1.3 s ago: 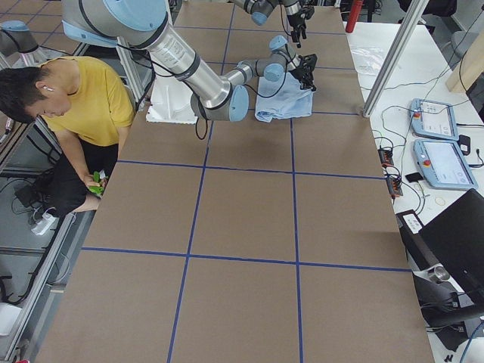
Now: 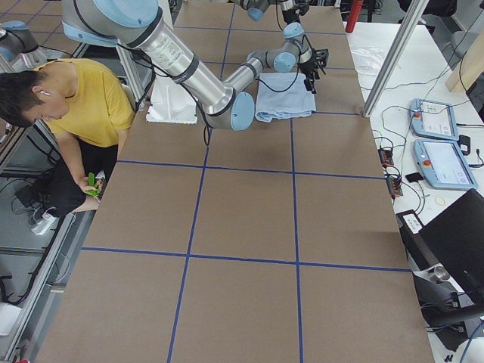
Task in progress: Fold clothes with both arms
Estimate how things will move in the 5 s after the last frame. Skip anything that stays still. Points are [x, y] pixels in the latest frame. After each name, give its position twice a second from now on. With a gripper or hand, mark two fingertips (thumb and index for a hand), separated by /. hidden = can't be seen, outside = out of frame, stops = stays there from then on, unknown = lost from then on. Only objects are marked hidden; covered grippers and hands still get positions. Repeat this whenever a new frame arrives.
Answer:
hand on the left: [96, 189]/[95, 197] [93, 192]/[92, 199] [93, 180]/[89, 188] outside outside outside outside outside [99, 161]/[93, 168] stops
hand on the right: [99, 184]/[99, 195] [97, 186]/[97, 198] [86, 197]/[93, 207] [81, 202]/[89, 211] [79, 205]/[87, 215] [78, 208]/[85, 217] [81, 207]/[88, 217] [84, 206]/[92, 217] outside outside outside
robot's left gripper: [298, 39]/[293, 46] [293, 21]/[285, 28] outside outside outside outside outside stops
robot's right gripper: [318, 80]/[315, 93] [319, 99]/[319, 112] [315, 144]/[322, 161] [286, 210]/[294, 233] [254, 236]/[255, 264] [246, 242]/[245, 270] stops

